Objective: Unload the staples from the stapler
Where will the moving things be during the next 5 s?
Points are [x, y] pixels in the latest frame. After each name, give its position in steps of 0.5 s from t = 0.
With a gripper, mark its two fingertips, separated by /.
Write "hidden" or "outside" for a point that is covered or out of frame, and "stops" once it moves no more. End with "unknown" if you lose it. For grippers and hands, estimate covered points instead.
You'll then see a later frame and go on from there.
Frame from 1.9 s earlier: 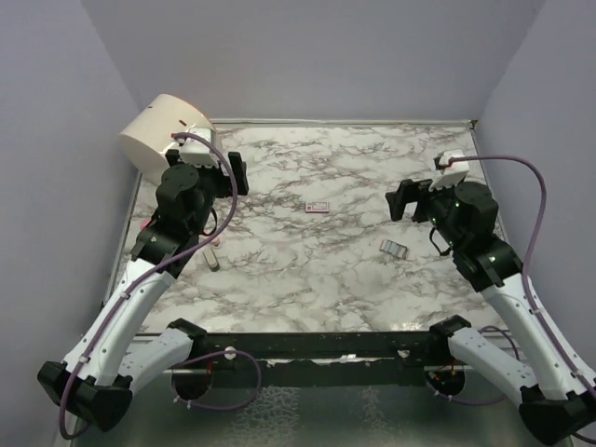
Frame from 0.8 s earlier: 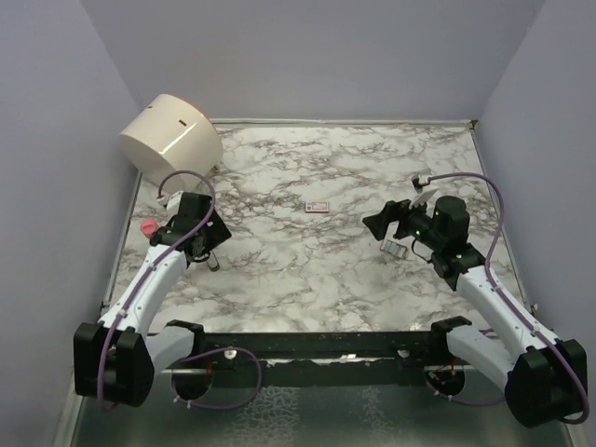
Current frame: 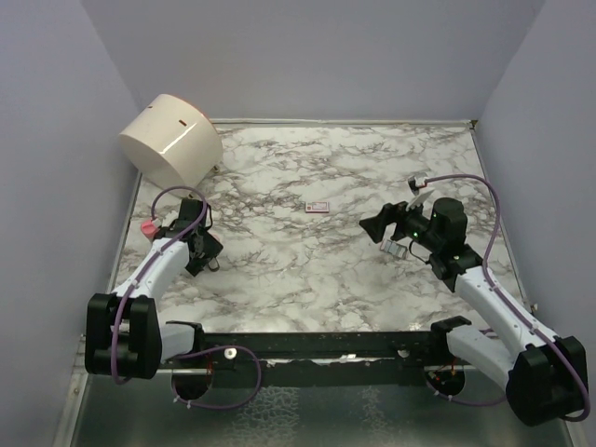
small brown stapler: [210, 258] [210, 258] [213, 260] [226, 246] [271, 233] [318, 235] [326, 241] [330, 244] [326, 254] [308, 248] [304, 250]
robot's left gripper: [202, 267]/[215, 254] [205, 266]/[216, 255] [208, 271]/[219, 262] [209, 264]/[215, 259] [269, 235]/[274, 233] [315, 238]/[317, 241] [323, 247]/[324, 250] [323, 247]/[325, 251] [315, 254]/[317, 259] [302, 244]/[306, 249] [292, 248]/[298, 249]
robot's right gripper: [361, 221]/[386, 211] [358, 224]/[383, 214] [357, 226]/[381, 216] [356, 228]/[379, 219] [337, 245]/[349, 235] [327, 261]/[325, 246] [319, 258]/[316, 249] [321, 258]/[319, 250] [327, 274]/[325, 265] [323, 259]/[323, 251] [318, 251]/[320, 244]

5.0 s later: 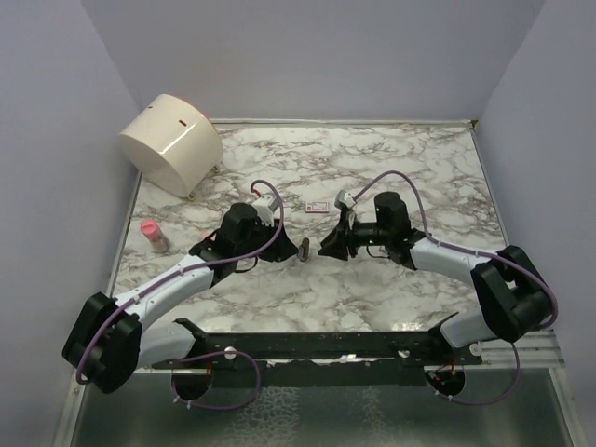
small brown stapler: [304, 250] [302, 237] [301, 235] [301, 232] [300, 230] [299, 236] [298, 239] [297, 236] [295, 233] [292, 223] [267, 207]
robot's left gripper: [292, 247]/[297, 249] [290, 239]/[296, 238] [294, 240]/[299, 239] [290, 238]/[296, 237] [292, 242]/[297, 242] [292, 256]/[297, 256] [291, 263]/[297, 263] [290, 254]/[296, 254] [288, 241]/[295, 241] [291, 241]/[297, 241] [261, 210]/[268, 209]
robot's right gripper: [318, 251]/[320, 244] [310, 254]/[319, 242] [301, 248]/[305, 239] [300, 243]/[302, 238] [306, 233]/[307, 230] [305, 229]/[305, 226] [304, 236]/[304, 233] [303, 238]/[303, 234] [303, 261]/[306, 246] [305, 253]/[315, 235] [335, 229]/[352, 218]

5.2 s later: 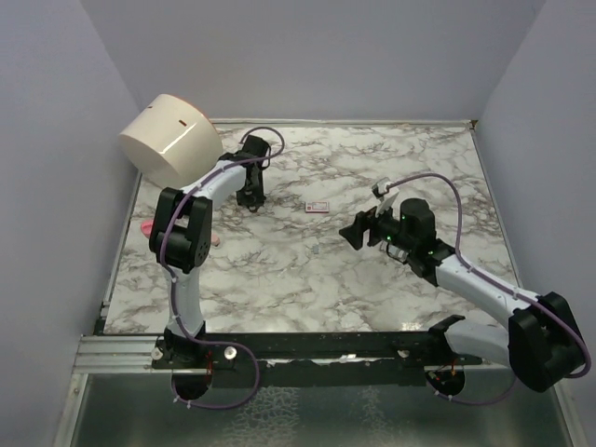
small pink stapler: [211, 238] [211, 238] [211, 238] hidden hidden [244, 216] [294, 217] [313, 222] [315, 226] [314, 232] [308, 235]
robot's left gripper: [250, 207]/[256, 206] [224, 210]/[251, 207] [202, 246]/[224, 227] [208, 246]/[220, 232] [209, 246]/[218, 236] [225, 224]/[231, 219] [301, 223]/[306, 224] [311, 230]/[314, 233] [311, 234]/[314, 238] [304, 240]/[307, 244] [295, 246]/[299, 251]
robot's right gripper: [340, 230]/[358, 219] [343, 237]/[361, 225] [345, 239]/[363, 226] [346, 239]/[363, 227] [346, 239]/[363, 227] [341, 244]/[355, 229] [313, 264]/[314, 248] [305, 246]/[303, 234] [308, 248]/[306, 243] [321, 241]/[321, 233] [312, 240]/[312, 231]

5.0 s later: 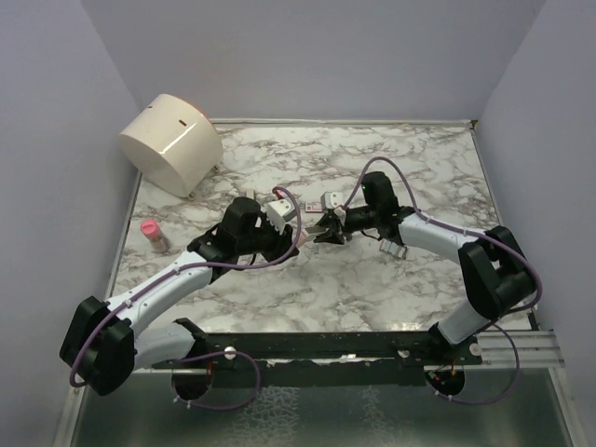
small pink stapler: [308, 235] [302, 239] [300, 240] [297, 240] [289, 246] [278, 248] [282, 240] [298, 237] [314, 246] stops
robot's left gripper: [295, 246]/[299, 251] [291, 250]/[296, 255] [294, 249]/[299, 253] [286, 246]/[291, 250] [285, 256]/[291, 258] [270, 263]/[276, 264] [279, 246]/[285, 246] [297, 248]/[302, 251] [308, 257]/[310, 262] stops
robot's right gripper: [313, 240]/[312, 230] [309, 249]/[308, 239] [313, 240]/[312, 231] [304, 238]/[304, 229] [296, 245]/[297, 236] [297, 253]/[295, 236] [296, 251]/[296, 230] [317, 243]/[323, 216] [319, 253]/[313, 240] [318, 254]/[313, 246] [316, 252]/[313, 246]

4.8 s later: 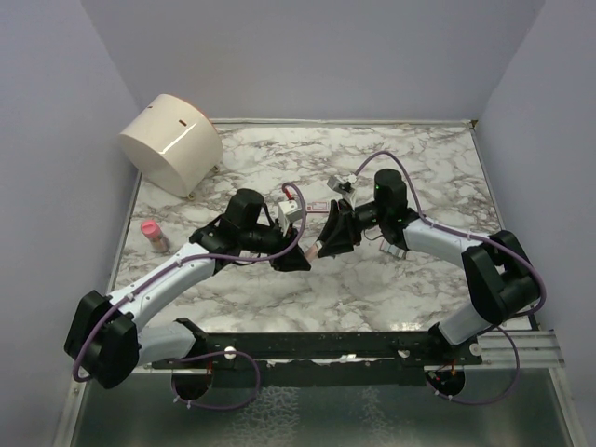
small pink stapler: [314, 250] [315, 246] [325, 233] [327, 230] [332, 230] [346, 235] [332, 231] [320, 234] stops
robot's left gripper: [309, 262]/[311, 267] [293, 234]/[307, 248] [261, 204]/[285, 216] [252, 203]/[277, 215] [251, 202]/[276, 213] [250, 201]/[276, 213] [280, 215]/[301, 231] [288, 223]/[307, 236] [293, 237]/[313, 238] [300, 240]/[312, 237] [302, 234]/[309, 232]
robot's right gripper: [318, 254]/[314, 248] [316, 248]/[316, 242] [335, 226]/[342, 221] [331, 235]/[339, 231] [330, 239]/[338, 236] [340, 233]/[347, 231] [330, 231]/[333, 229] [319, 232]/[319, 231] [313, 237]/[312, 236] stops

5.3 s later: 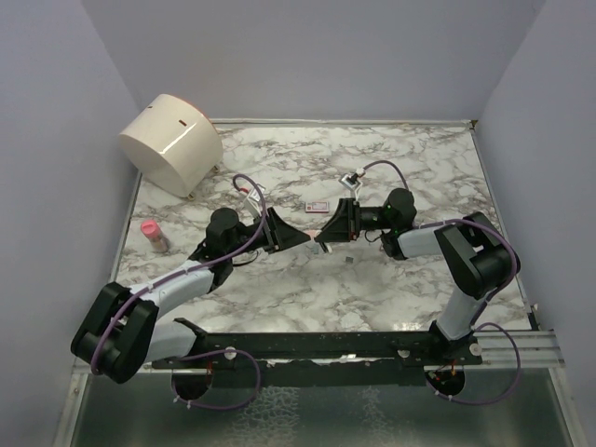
small pink stapler: [318, 237] [313, 235] [264, 234] [232, 228] [228, 221] stops
robot's left gripper: [305, 237]/[310, 236] [301, 232]/[304, 232] [253, 226]/[260, 226] [222, 222]/[230, 223] [224, 211]/[231, 213] [226, 210]/[233, 212] [218, 196]/[248, 202] [261, 173]/[292, 182] [260, 188]/[290, 198] stops
robot's right gripper: [315, 239]/[314, 237] [318, 245]/[317, 241] [326, 230]/[333, 223] [333, 234]/[342, 226] [333, 238]/[342, 229] [334, 236]/[342, 227] [339, 231]/[359, 219] [382, 220]/[409, 229] [390, 236]/[414, 249] [387, 241]/[410, 253] [379, 238]/[399, 249]

